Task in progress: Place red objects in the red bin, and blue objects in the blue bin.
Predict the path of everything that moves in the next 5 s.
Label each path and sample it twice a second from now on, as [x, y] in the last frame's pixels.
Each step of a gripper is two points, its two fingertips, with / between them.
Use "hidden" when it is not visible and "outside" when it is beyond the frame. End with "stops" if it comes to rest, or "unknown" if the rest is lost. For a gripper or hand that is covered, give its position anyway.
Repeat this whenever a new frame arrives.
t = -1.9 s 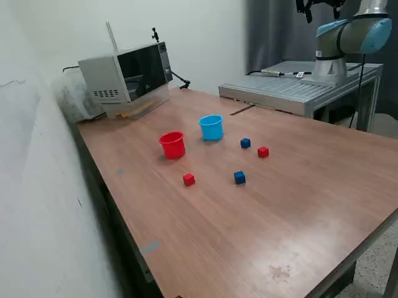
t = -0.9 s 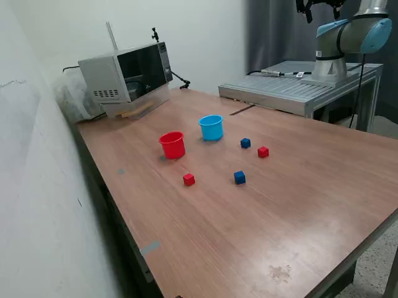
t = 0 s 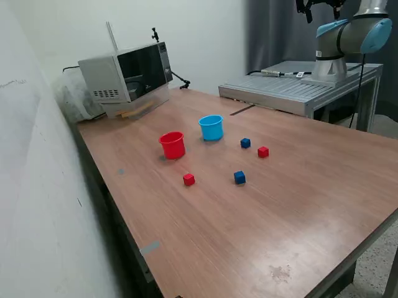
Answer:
gripper: [311, 22]/[336, 18] [311, 22]/[336, 18] [311, 22]/[336, 18] [311, 21]/[337, 17] [306, 17]/[332, 13] [285, 12]/[312, 7] [271, 31]/[300, 26] [263, 67]/[293, 66] [242, 104]/[270, 107] [222, 125]/[246, 130] [212, 141]/[240, 146]

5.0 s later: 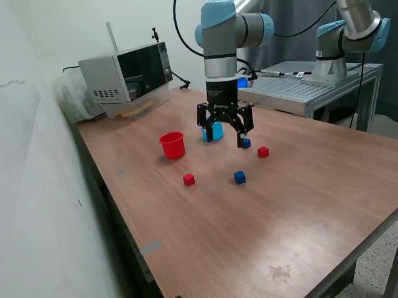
gripper: [212, 141]/[240, 146] [202, 149]/[230, 154] [195, 155]/[221, 160] [185, 156]/[208, 162] [184, 162]/[206, 168] [183, 169]/[205, 176] [177, 168]/[197, 176] [177, 169]/[197, 177] [177, 165]/[196, 173] [180, 165]/[200, 172] [185, 167]/[205, 175]

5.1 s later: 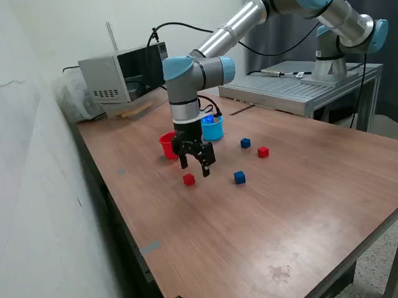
red cube: [189, 179] [189, 179] [189, 179] [189, 179] [189, 179] [189, 179] [189, 179] [190, 181] [186, 170] [177, 137] [177, 118]
gripper: [186, 168]/[206, 175] [189, 171]/[209, 178] [186, 171]/[207, 178] [184, 172]/[204, 180] [181, 173]/[200, 180] [182, 174]/[202, 181] [189, 179]/[198, 183] [192, 183]/[192, 183] [190, 178]/[190, 178] [178, 139]/[178, 139] [179, 121]/[179, 121]

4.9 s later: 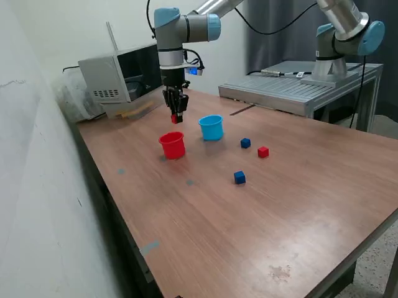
gripper: [178, 122]/[178, 122] [182, 120]/[182, 120] [181, 123]/[181, 123] [176, 126]/[176, 126] [170, 121]/[180, 128] [178, 120]/[189, 126] [219, 99]/[238, 103] [261, 97]/[287, 99] [266, 101]/[295, 103] [272, 118]/[306, 113] [279, 133]/[315, 128]

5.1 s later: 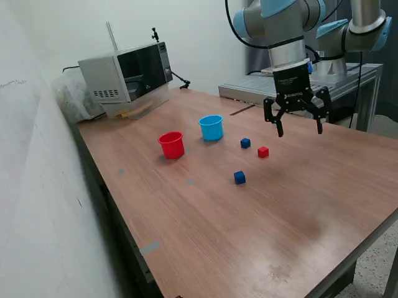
gripper: [283, 135]/[320, 132] [280, 140]/[311, 146] [254, 145]/[274, 157] [246, 153]/[261, 167] [244, 159]/[258, 175] [245, 164]/[259, 180] [243, 168]/[257, 184] [237, 169]/[249, 185] [231, 168]/[241, 184] [232, 168]/[242, 184] [233, 168]/[244, 185]

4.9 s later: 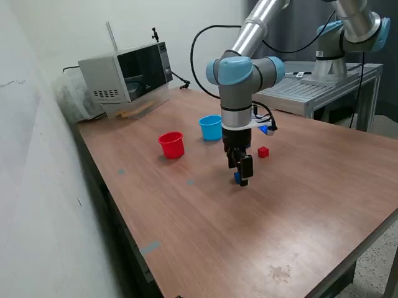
blue cube: [239, 178] [239, 178] [239, 178] [238, 162] [211, 118] hidden hidden hidden hidden hidden hidden
gripper: [233, 168]/[244, 185] [239, 180]/[239, 180] [240, 180]/[240, 180] [238, 164]/[238, 164] [210, 120]/[210, 120] [203, 103]/[203, 103] [207, 101]/[207, 101] [207, 104]/[207, 104] [210, 108]/[210, 108] [212, 105]/[213, 111] [214, 99]/[216, 109]

